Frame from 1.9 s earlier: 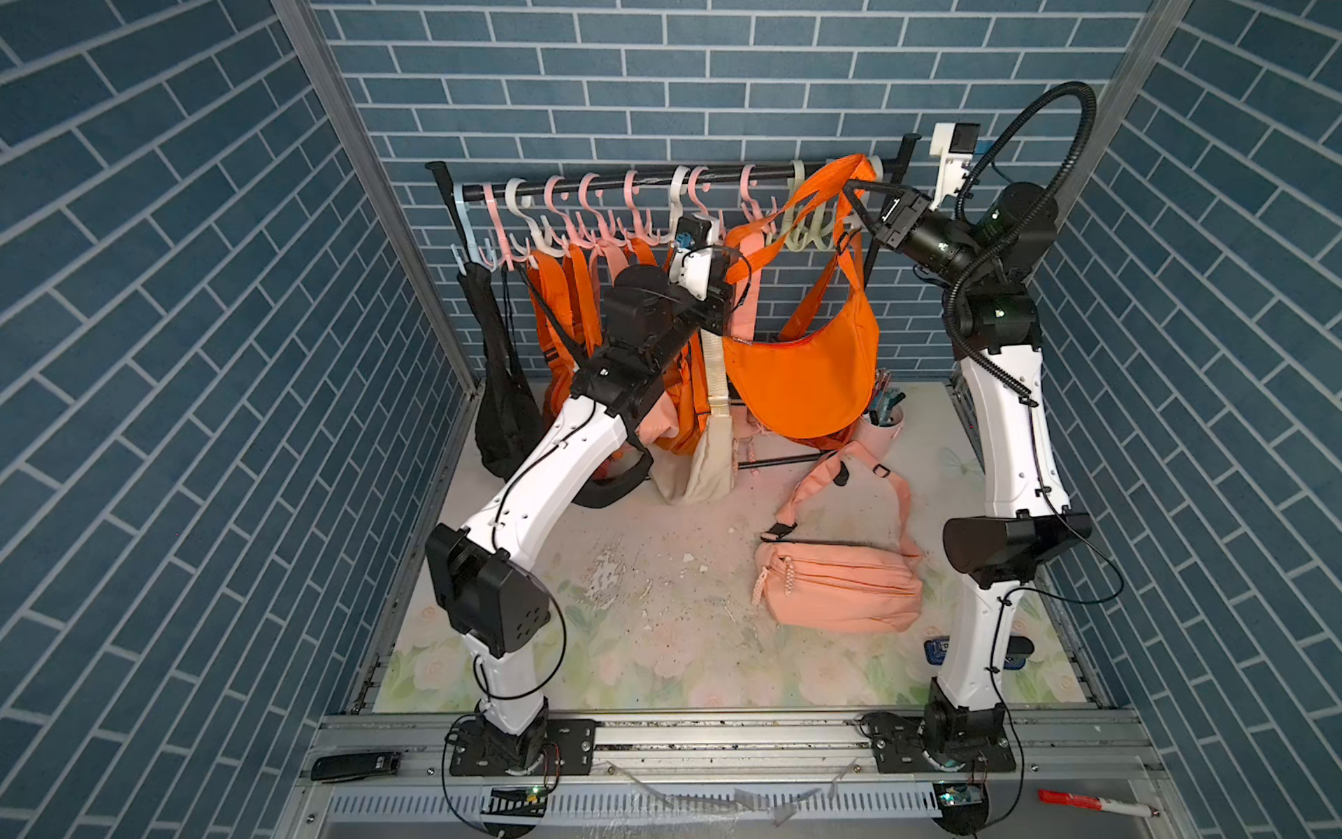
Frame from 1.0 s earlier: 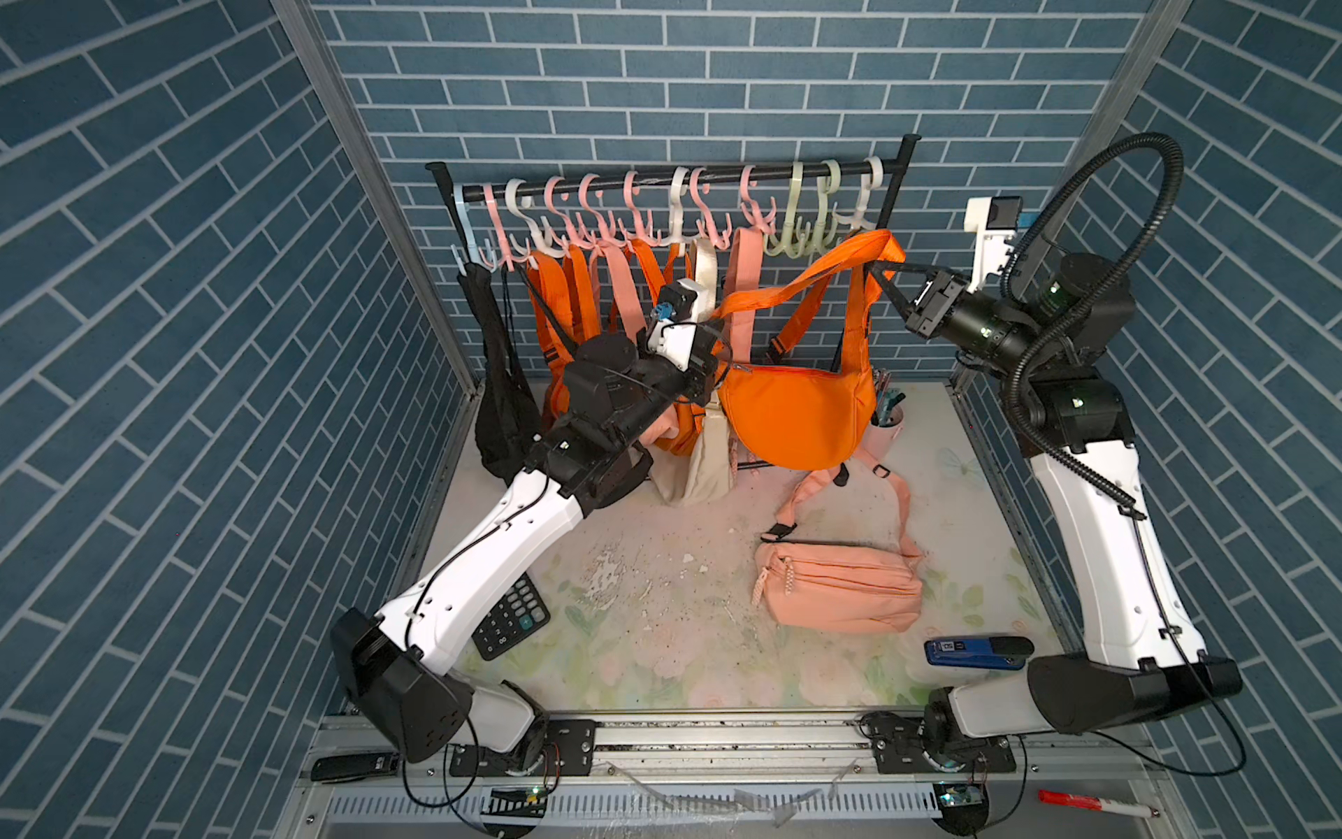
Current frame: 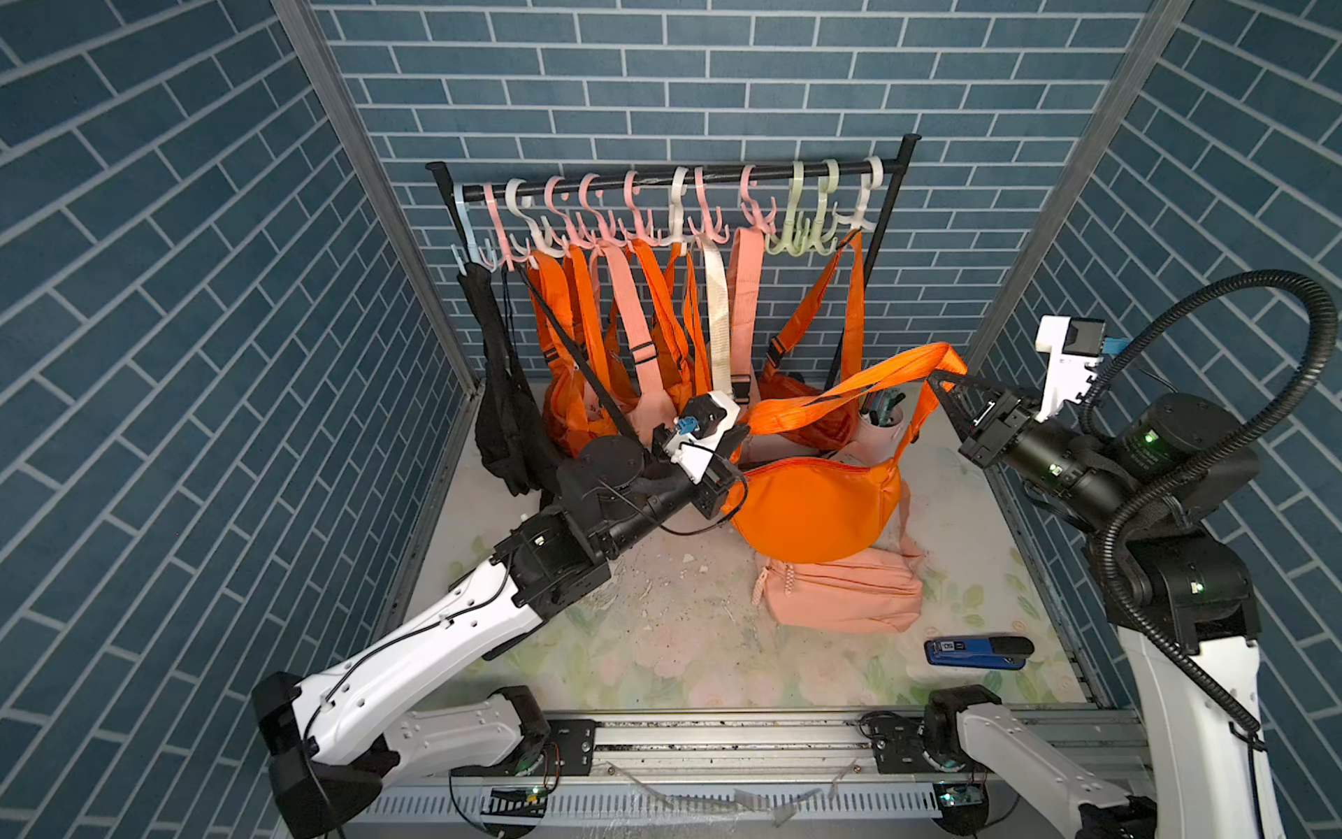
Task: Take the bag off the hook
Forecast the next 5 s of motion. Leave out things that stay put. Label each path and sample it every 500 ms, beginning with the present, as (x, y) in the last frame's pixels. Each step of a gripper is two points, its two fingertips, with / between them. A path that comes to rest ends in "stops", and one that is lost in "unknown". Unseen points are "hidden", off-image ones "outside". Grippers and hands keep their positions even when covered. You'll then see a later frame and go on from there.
orange crescent bag: (822, 489) (845, 562) (855, 576) (864, 591) (868, 588) (864, 587) (859, 585) stops
robot's left gripper: (747, 428)/(749, 429) (750, 475)/(751, 476) (763, 508)/(764, 509) (783, 529)/(783, 530) (785, 505)/(786, 506) (774, 492)/(775, 493) (771, 490)/(772, 490) (771, 492)/(774, 493) (768, 482)/(800, 500) (749, 453)/(798, 476) (722, 427)/(776, 454)
robot's right gripper: (931, 374)/(932, 374) (960, 434)/(960, 433) (977, 481)/(978, 481) (954, 485)/(955, 485) (944, 483)/(945, 483) (923, 480)/(924, 480) (901, 478)/(902, 478) (897, 488)/(898, 489) (905, 471)/(905, 471) (885, 460)/(906, 475) (907, 424)/(936, 441)

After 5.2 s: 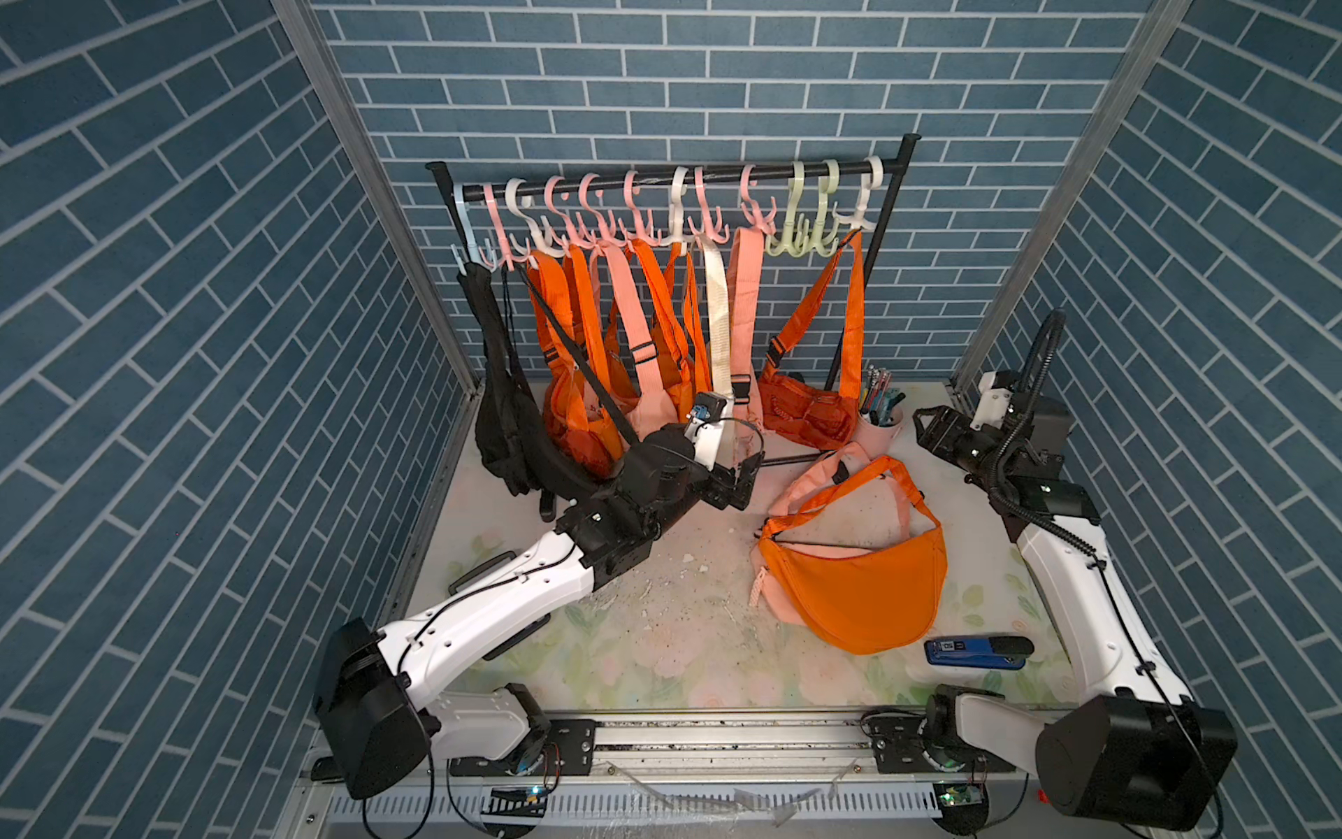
dark orange waist bag: (814, 386) (814, 386) (814, 386) (814, 386) (814, 386) (814, 386) (815, 386) (819, 388) (826, 395) (835, 405) (835, 412)
robot's left gripper: (706, 427)/(762, 455) (679, 436)/(734, 474) (675, 446)/(729, 485) (671, 446)/(725, 485) (673, 446)/(726, 486) (673, 446)/(727, 486) (675, 447)/(727, 486) (674, 448)/(726, 487) (671, 446)/(724, 484) (677, 446)/(728, 483) (693, 415)/(746, 452)
robot's right gripper: (917, 414)/(945, 429) (893, 384)/(918, 394) (862, 340)/(887, 348) (841, 335)/(865, 340) (832, 323)/(855, 325) (835, 327)/(861, 328) (842, 335)/(849, 335) (848, 336)/(849, 336) (854, 339)/(855, 339) stops

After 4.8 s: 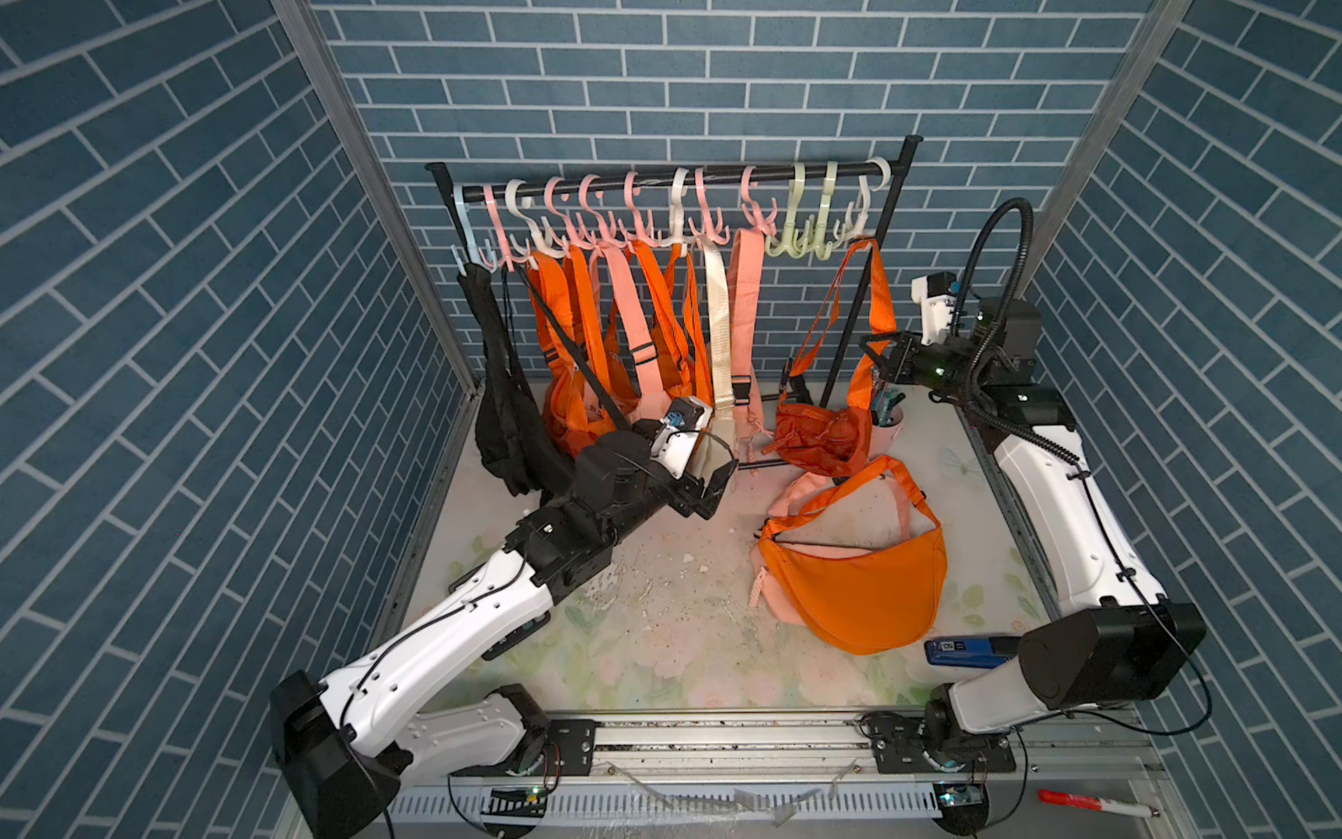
dark orange waist bag: (835, 409) (837, 415) (832, 417) (829, 417) (827, 417) (826, 417) (826, 415) (828, 405) (829, 394) (832, 380) (839, 357)
robot's left gripper: (682, 425)/(735, 462) (722, 393)/(774, 429) (764, 353)/(812, 387) (778, 341)/(823, 373) (794, 328)/(836, 357) (807, 326)/(841, 348) (827, 341)/(833, 344) (829, 341)/(831, 341) (829, 304)/(831, 305) (826, 304)/(828, 305) (822, 282)/(823, 283)
robot's right gripper: (860, 341)/(860, 341) (861, 344)/(862, 344) (860, 350)/(860, 350) (857, 350)/(857, 350) (852, 357)/(852, 357) (849, 362)/(849, 362) (848, 362)/(849, 362) (852, 368)/(852, 368) (863, 341)/(863, 342) (876, 311)/(877, 311) (900, 280)/(900, 280)

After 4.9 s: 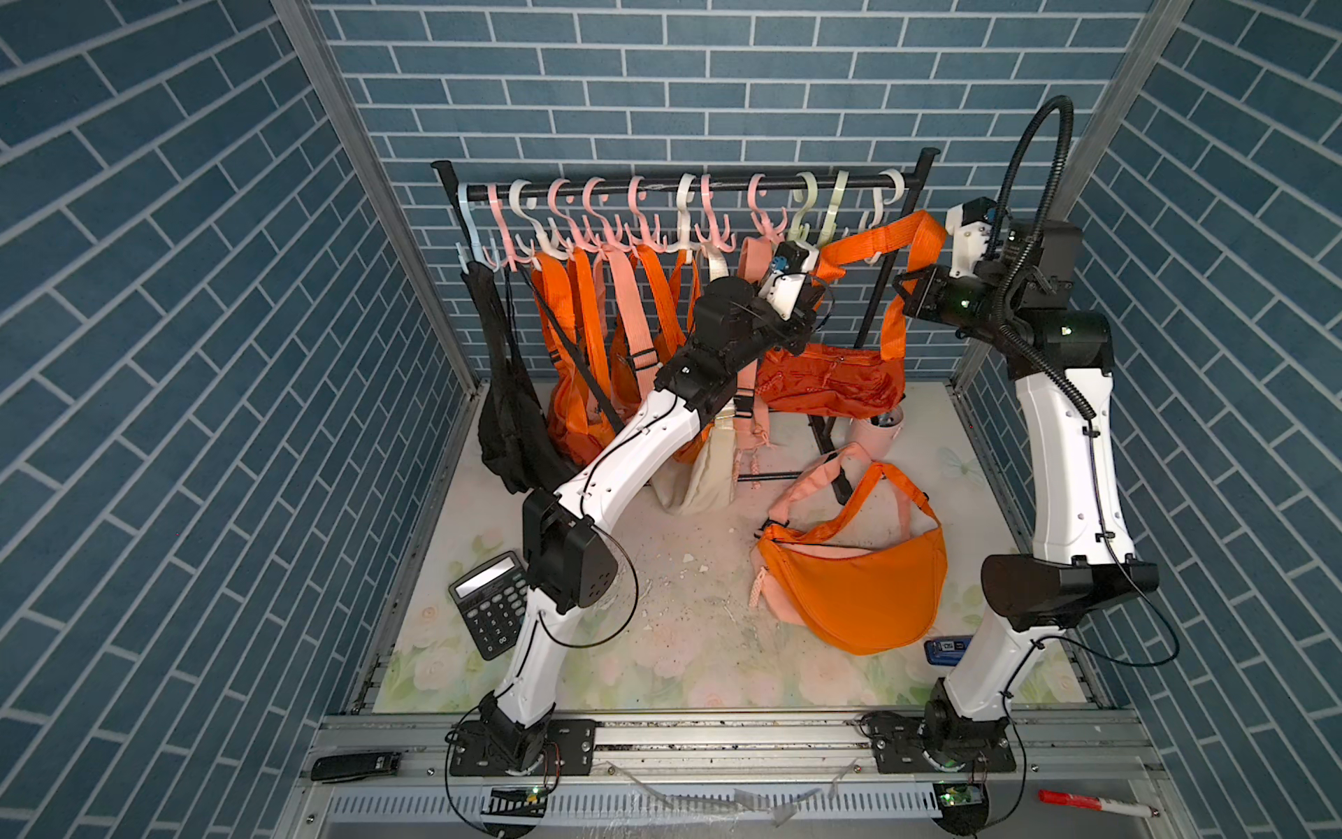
dark orange waist bag: (839, 357) (841, 357) (842, 338) (843, 340) (843, 412) (849, 446) (869, 524) (885, 536) (908, 623) (887, 623) (876, 612)
robot's left gripper: (822, 285)/(824, 286) (817, 280)/(819, 282) (801, 252)/(802, 253) (783, 277)/(785, 278) (756, 320)/(758, 322) (731, 351)/(732, 353) (761, 406)/(763, 408) (798, 480)/(800, 482) (817, 534)/(819, 536) (819, 525)/(820, 527) (799, 496)/(801, 497)
robot's right gripper: (895, 281)/(896, 281) (912, 263)/(912, 263) (931, 226)/(932, 226) (937, 260)/(937, 260) (972, 324)/(972, 324) (1005, 372)/(1005, 373) (1026, 429)/(1027, 429) (1036, 479)/(1037, 479) (1047, 526)/(1048, 527) (1012, 537)/(1012, 537) (992, 508)/(993, 508)

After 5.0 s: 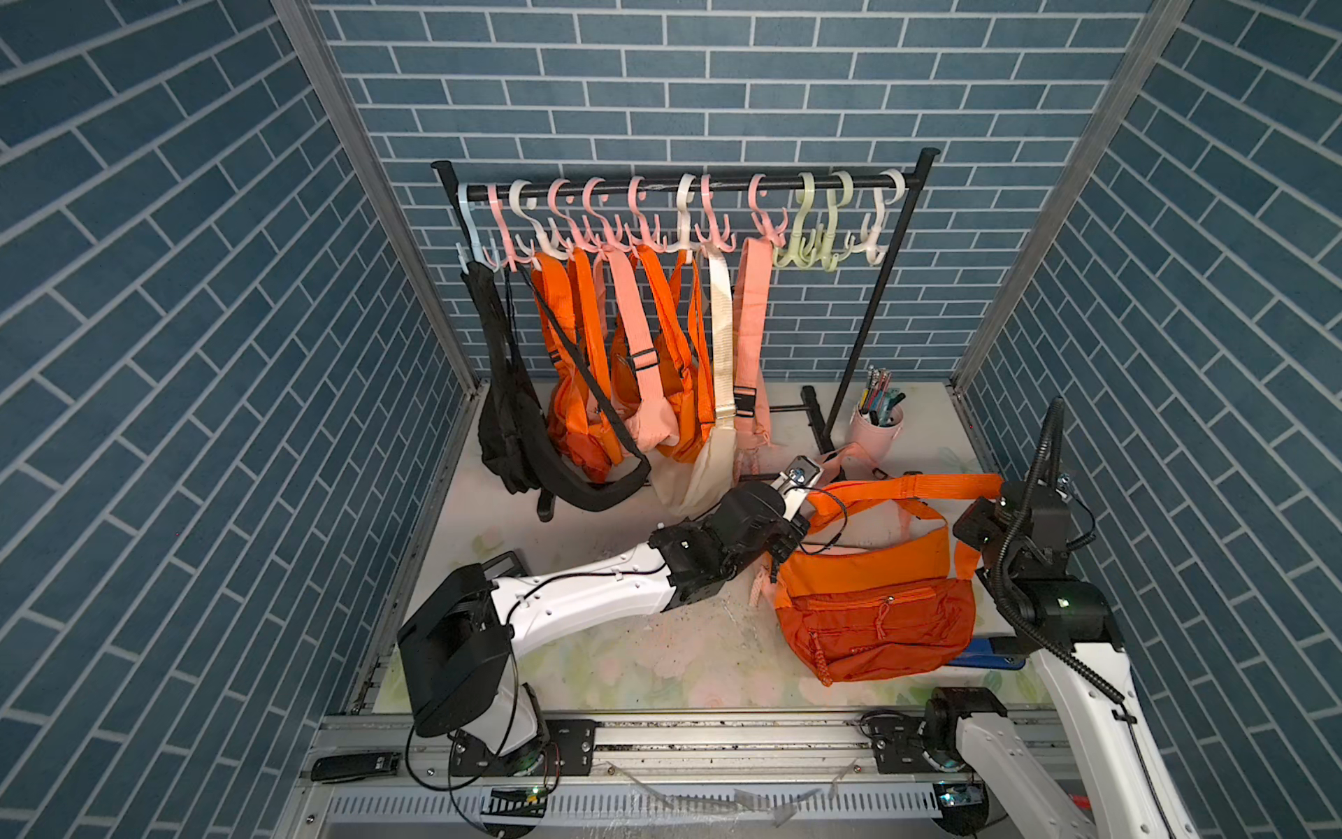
robot's left gripper: (799, 496)/(801, 497) (785, 491)/(787, 492) (785, 481)/(787, 482) (782, 475)/(794, 482) (769, 448)/(796, 463) (734, 425)/(773, 445) (681, 436)/(723, 462) (620, 454)/(669, 482) (597, 466)/(648, 492) (586, 464)/(638, 489) (584, 465)/(635, 491)
robot's right gripper: (992, 508)/(993, 508) (970, 506)/(971, 506) (943, 507)/(943, 507) (930, 507)/(936, 510) (920, 489)/(956, 509) (936, 465)/(977, 487) (901, 455)/(942, 468) (847, 442)/(887, 447) (826, 414)/(865, 417) (805, 386)/(842, 385) (793, 362)/(817, 360)

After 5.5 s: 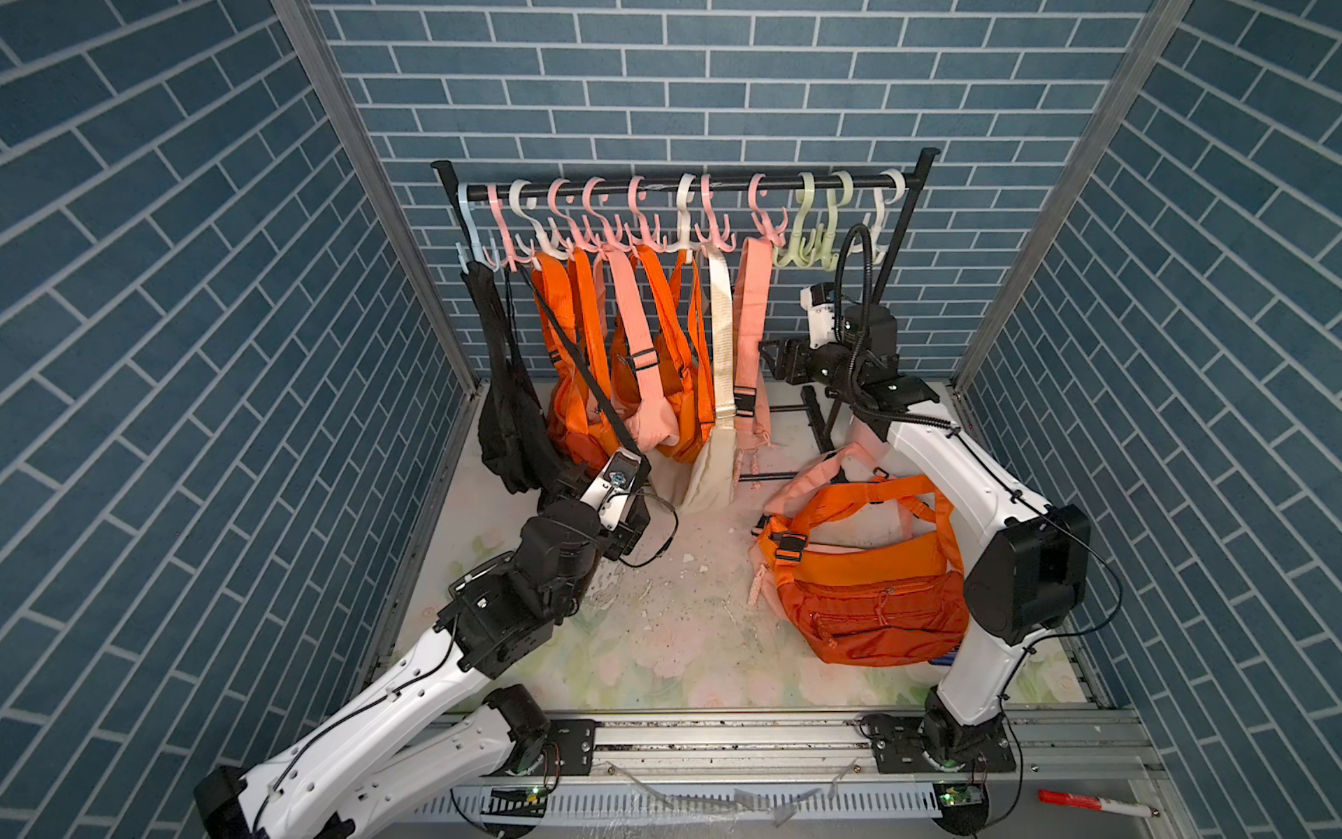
pink sling bag: (751, 373) (751, 373) (751, 373) (753, 373) (761, 380) (772, 392) (786, 408) (790, 414) stops
robot's left gripper: (589, 465)/(640, 492) (596, 468)/(645, 496) (599, 468)/(647, 496) (601, 468)/(649, 497) (618, 474)/(663, 505) (639, 446)/(686, 479) (681, 409)/(729, 439) (721, 370)/(770, 398) (736, 343)/(783, 365) (733, 334)/(776, 350) (754, 325)/(790, 341)
robot's right gripper: (758, 346)/(787, 342) (743, 339)/(764, 338) (732, 342)/(753, 342) (740, 350)/(741, 350) (762, 360)/(763, 360) (785, 374)/(785, 374) (798, 369)/(798, 369) (808, 384)/(809, 384) stops

